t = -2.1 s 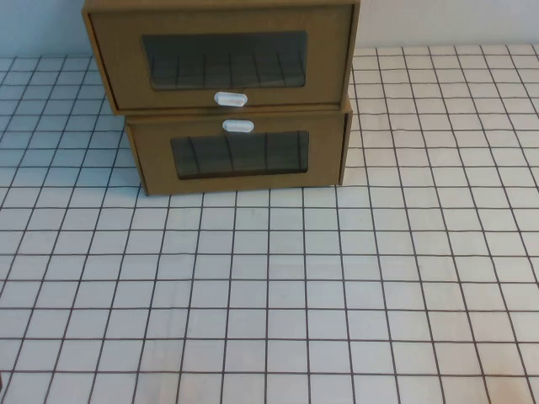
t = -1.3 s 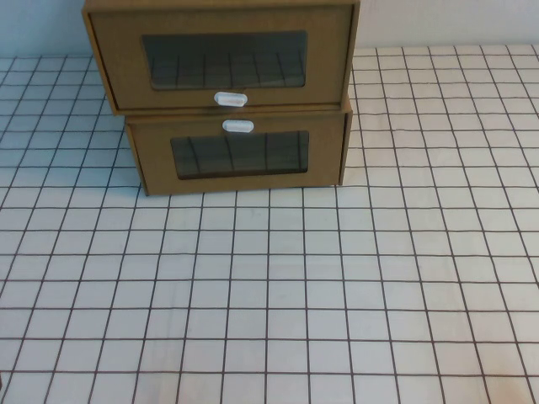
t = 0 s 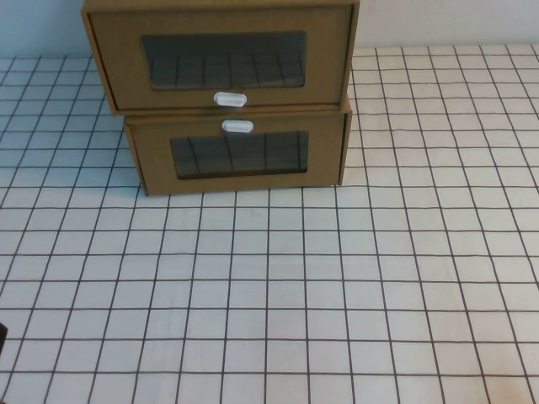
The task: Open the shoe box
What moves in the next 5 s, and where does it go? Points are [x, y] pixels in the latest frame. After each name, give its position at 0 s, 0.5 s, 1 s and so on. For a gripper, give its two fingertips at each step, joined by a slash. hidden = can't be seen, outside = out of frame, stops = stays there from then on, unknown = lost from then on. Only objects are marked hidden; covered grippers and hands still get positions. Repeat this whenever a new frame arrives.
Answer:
left gripper: [0, 323]/[6, 328] [41, 151]/[47, 169] outside outside outside outside outside outside outside outside outside
right gripper: outside outside outside outside outside outside outside [486, 212]/[484, 236] [330, 207]/[322, 245] [268, 142]/[246, 193] [237, 115]/[223, 158]

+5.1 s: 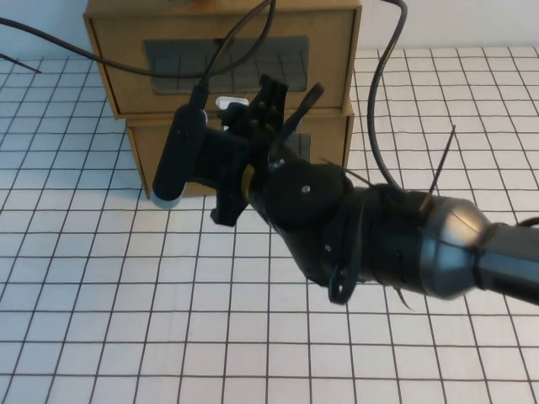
brown cardboard shoe box drawer with window and white handle: [226, 63] [227, 71] [227, 71] [227, 70] [228, 70] [228, 68] [229, 70] [230, 77] [228, 104] [237, 143] [232, 145]
right gripper: [231, 109]/[218, 151] [231, 112]/[223, 143] [227, 108]/[221, 135] [229, 103]/[224, 128] [235, 101]/[231, 123] [241, 101]/[238, 117] [242, 104]/[239, 117] [242, 117]/[240, 129] [248, 171]/[245, 183] [263, 255]/[259, 268] [338, 186]/[318, 215]

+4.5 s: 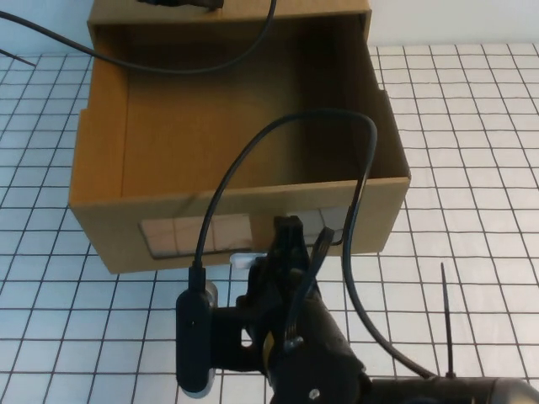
left gripper: [221, 1]/[219, 7] outside outside outside outside [2, 328]/[10, 334] [10, 339]/[24, 343] stops
right gripper: [263, 255]/[259, 268] [338, 186]/[318, 215] [413, 118]/[376, 162] outside outside outside outside outside outside outside outside

